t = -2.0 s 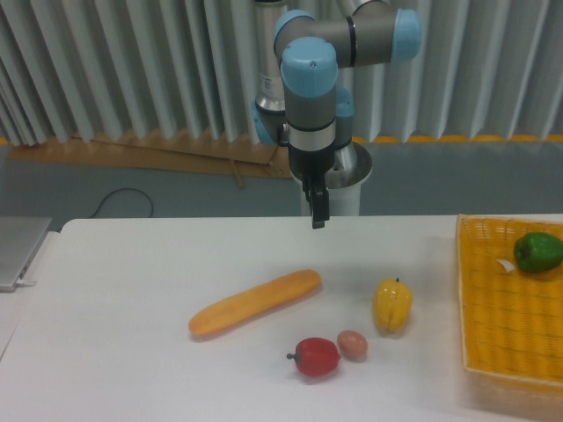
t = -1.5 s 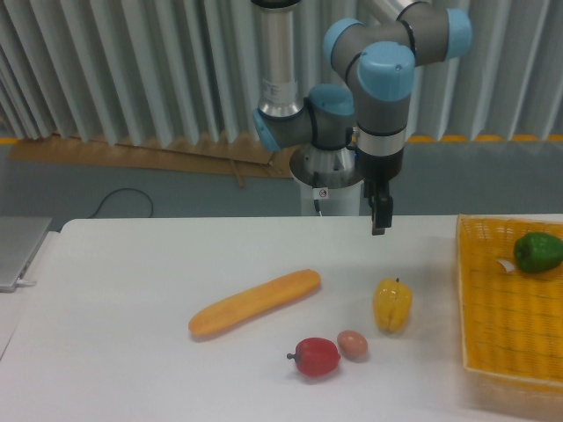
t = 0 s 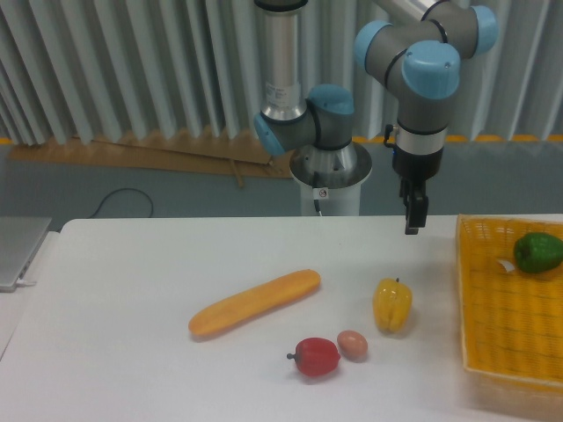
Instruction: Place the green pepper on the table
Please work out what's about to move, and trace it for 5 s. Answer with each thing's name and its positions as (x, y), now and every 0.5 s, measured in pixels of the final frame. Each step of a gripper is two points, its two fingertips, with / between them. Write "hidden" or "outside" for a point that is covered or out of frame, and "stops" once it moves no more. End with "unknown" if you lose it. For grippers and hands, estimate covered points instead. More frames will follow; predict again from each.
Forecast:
gripper: (413, 231)/(407, 196) (442, 235)/(438, 201) (484, 247)/(479, 213) (515, 244)/(508, 211) (547, 253)/(539, 220) (551, 257)/(544, 224) (555, 254)/(550, 222) (550, 271)/(545, 239) (548, 265)/(543, 233) (543, 268)/(538, 236) (546, 272)/(540, 240)

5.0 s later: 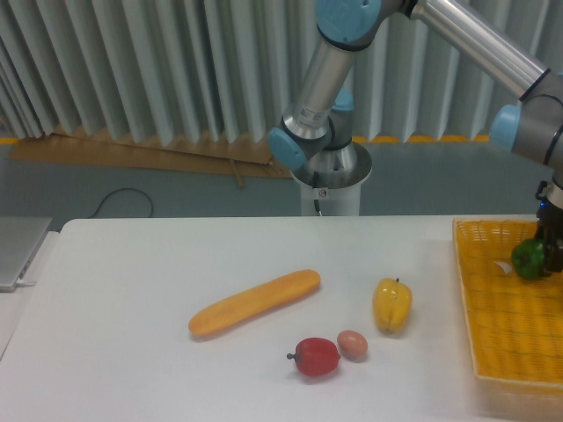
green pepper: (534, 258) (534, 261) (536, 263) (537, 265) (531, 263) (496, 259) (443, 259) (390, 259) (337, 263) (294, 268) (299, 279)
gripper: (546, 272)/(540, 240) (549, 274)/(542, 241) (551, 274)/(545, 249) (553, 270)/(549, 252) (546, 270)/(541, 252) (514, 263)/(507, 245) (463, 265)/(454, 247) (404, 265)/(393, 248) (337, 268)/(327, 251) (304, 272)/(293, 256) (310, 282)/(299, 266)

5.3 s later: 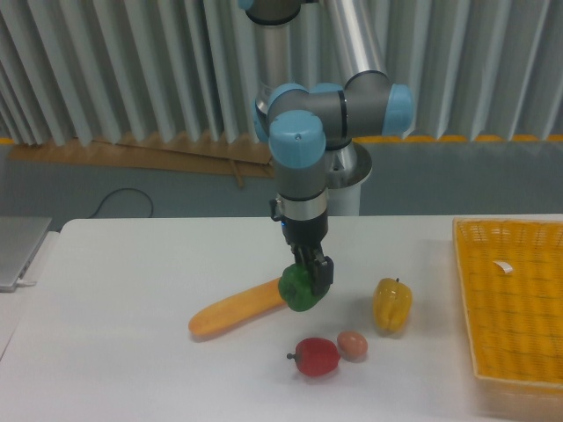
green pepper: (303, 287) (329, 288) (347, 289) (349, 291) (349, 300) (354, 313) (360, 321) (365, 321) (364, 325) (368, 330) (369, 331)
brown egg: (352, 344) (352, 344) (352, 344) (352, 344) (352, 344) (353, 350) (353, 362) stops
gripper: (316, 292)/(305, 275) (346, 297)/(337, 280) (361, 293)/(352, 275) (361, 298)/(353, 280) (362, 306)/(354, 287) (367, 320)/(359, 300) (373, 329)/(365, 310) (379, 328)/(371, 309) (384, 333)/(367, 296) (383, 330)/(365, 294) (386, 307)/(365, 274)

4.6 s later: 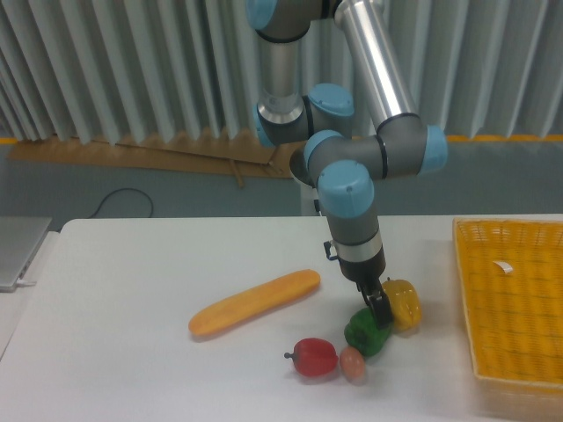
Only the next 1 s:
gripper: (384, 329)/(366, 293) (380, 303)/(360, 270) (334, 255)/(319, 222)

